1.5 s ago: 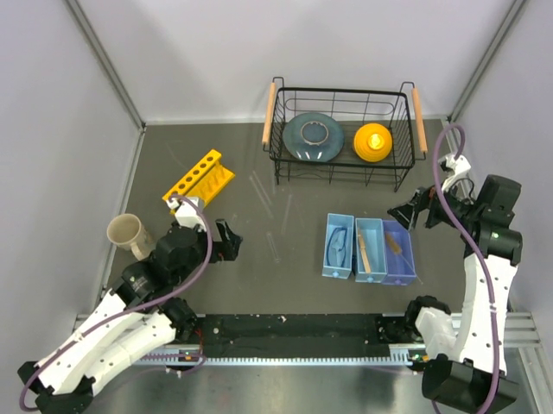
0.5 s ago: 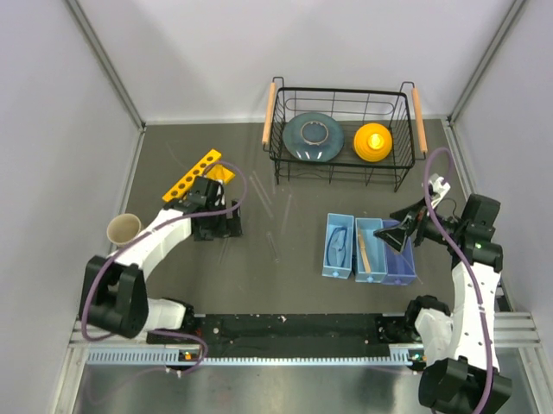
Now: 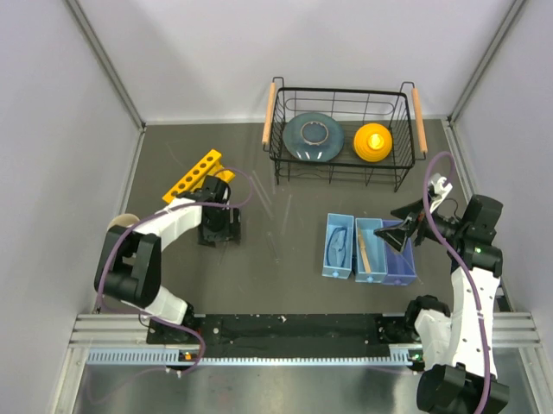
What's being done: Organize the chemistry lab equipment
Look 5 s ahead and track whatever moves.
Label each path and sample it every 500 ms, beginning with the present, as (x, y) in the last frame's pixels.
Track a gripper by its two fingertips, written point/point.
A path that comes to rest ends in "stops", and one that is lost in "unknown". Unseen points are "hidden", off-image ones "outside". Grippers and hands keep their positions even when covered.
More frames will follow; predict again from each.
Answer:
long glass test tube: (228, 240) (227, 240) (227, 241) (230, 233) (247, 222) (273, 207) (301, 188) (308, 182) (310, 186) (311, 195) (310, 201)
robot's left gripper: (215, 245)/(238, 244) (220, 250)/(230, 249) (224, 250)/(228, 250) (228, 248)/(233, 247) (246, 232)/(250, 231) (285, 228)/(288, 228) (315, 208)/(317, 208) (318, 203)/(321, 203) (302, 201)/(317, 201) (286, 193)/(300, 192) (301, 189)/(310, 190)
robot's right gripper: (375, 229)/(392, 211) (375, 229)/(392, 211) (375, 229)/(392, 211) (375, 230)/(391, 212) (372, 230)/(385, 213) (334, 246)/(336, 225) (315, 233)/(318, 222) (311, 224)/(311, 223) (312, 228)/(312, 227) (317, 235)/(317, 233) (317, 241)/(317, 239)

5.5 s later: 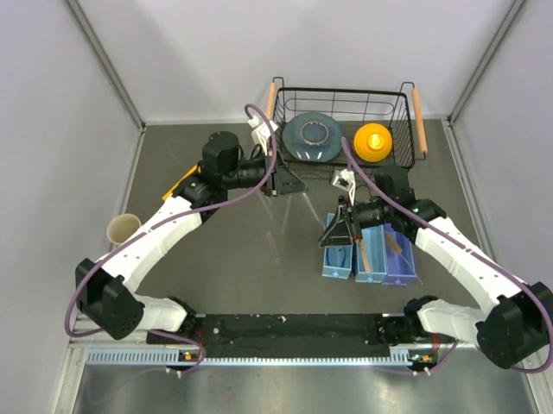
long glass test tube: (310, 204) (274, 194) (231, 172) (210, 150) (211, 138) stops
robot's left gripper: (307, 187)/(309, 188) (278, 183)/(281, 184) (208, 158)/(213, 158) (204, 132)/(209, 132) (208, 127)/(213, 127) stops
robot's right gripper: (318, 244)/(319, 241) (330, 245)/(334, 225) (356, 235)/(370, 213) (362, 233)/(379, 212) stops

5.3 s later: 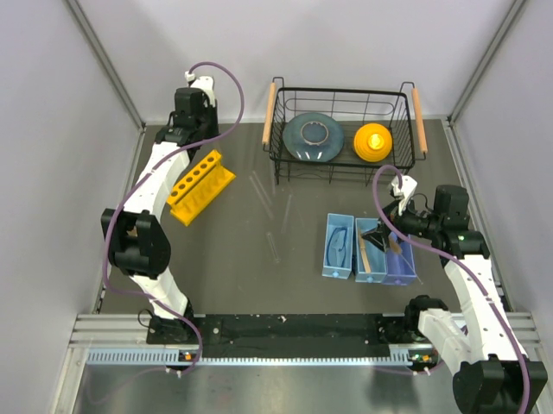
long glass test tube: (215, 137) (215, 139) (216, 147) (217, 154) (216, 157) (216, 160) stops
short glass test tube: (273, 247) (273, 247) (273, 247) (273, 247) (273, 247) (273, 247) (273, 247) (273, 247) (273, 247) (282, 236) (294, 221)
robot's left gripper: (211, 126)/(216, 126) (211, 127)/(216, 127) (211, 134)/(216, 134) (214, 142)/(219, 142) (201, 142)/(223, 142) (172, 142)/(204, 137) (215, 208)/(239, 201) (252, 246)/(277, 238) (266, 249)/(279, 245) (271, 251)/(275, 250) (270, 241)/(274, 240)
robot's right gripper: (362, 234)/(379, 212) (362, 234)/(379, 212) (362, 234)/(379, 212) (362, 234)/(379, 212) (362, 234)/(379, 212) (362, 234)/(379, 212) (361, 238)/(376, 216) (362, 238)/(377, 215) (362, 238)/(378, 215) (362, 238)/(378, 215) (356, 236)/(365, 211)

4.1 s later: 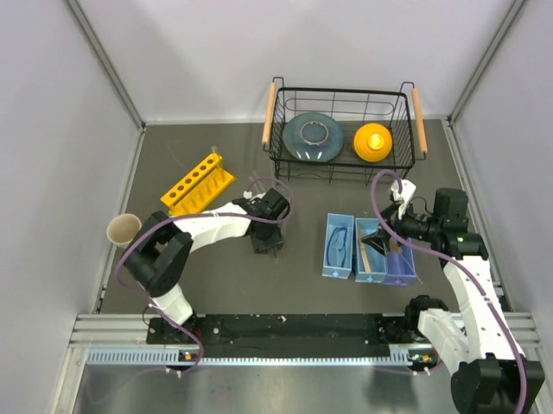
short glass test tube: (273, 247) (285, 232) (297, 217) (308, 204) (312, 202) (317, 200) (318, 210) (319, 222) (319, 226) (320, 229) (311, 228)
robot's left gripper: (267, 251)/(278, 248) (269, 251)/(274, 250) (279, 230)/(283, 229) (315, 207)/(318, 206) (321, 206)/(324, 205) (315, 205)/(324, 202) (290, 203)/(308, 199) (303, 216)/(314, 216) (310, 221)/(318, 221) (314, 223)/(320, 222) (316, 222)/(319, 222)
robot's right gripper: (362, 238)/(378, 215) (362, 238)/(377, 215) (342, 249)/(345, 222) (315, 237)/(319, 227) (312, 224)/(313, 222) (313, 223)/(314, 222) (315, 230)/(316, 228) (318, 246)/(318, 243) (319, 250)/(319, 247) stops

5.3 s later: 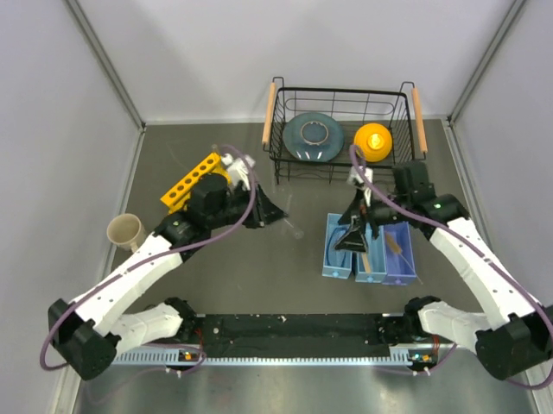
short glass test tube: (290, 224) (254, 196) (218, 168) hidden hidden hidden hidden hidden (211, 168) stops
robot's left gripper: (283, 214)/(287, 214) (215, 181)/(221, 181) (202, 166)/(208, 165) (202, 160)/(208, 159) (205, 162)/(210, 161) (205, 162)/(211, 161) (205, 167)/(214, 166) (195, 166)/(214, 163) (177, 183)/(207, 179) (212, 215)/(235, 217) (257, 241)/(280, 249)
robot's right gripper: (333, 246)/(337, 223) (352, 244)/(362, 221) (355, 244)/(365, 220) (355, 244)/(365, 219) (355, 243)/(365, 219) (355, 243)/(365, 219) (355, 243)/(365, 219) (355, 243)/(366, 218) (357, 244)/(367, 219) (358, 234)/(370, 209) (357, 230)/(370, 208)

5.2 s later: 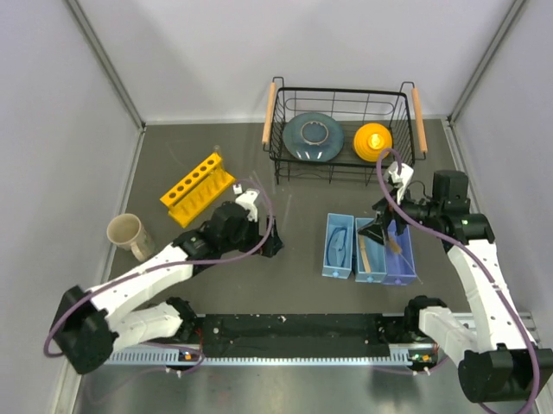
slim glass test tube: (286, 215) (286, 215) (286, 215) (286, 215) (298, 215) (320, 210) (336, 201) (342, 196) (340, 202) (335, 224) (336, 232)
robot's left gripper: (258, 239)/(282, 245) (278, 225)/(298, 227) (280, 226)/(292, 228) (283, 230)/(285, 230) (283, 237)/(286, 238) (315, 232)/(317, 233) (341, 223)/(343, 224) (341, 220)/(343, 220) (330, 218)/(346, 223) (295, 204)/(312, 206) (323, 208)/(335, 209)
robot's right gripper: (358, 229)/(373, 207) (359, 231)/(374, 209) (358, 233)/(374, 211) (359, 232)/(374, 209) (358, 235)/(372, 212) (351, 231)/(358, 211) (338, 215)/(342, 204) (335, 206)/(335, 206) (335, 211)/(335, 211) (330, 236)/(330, 234) (331, 240)/(331, 239)

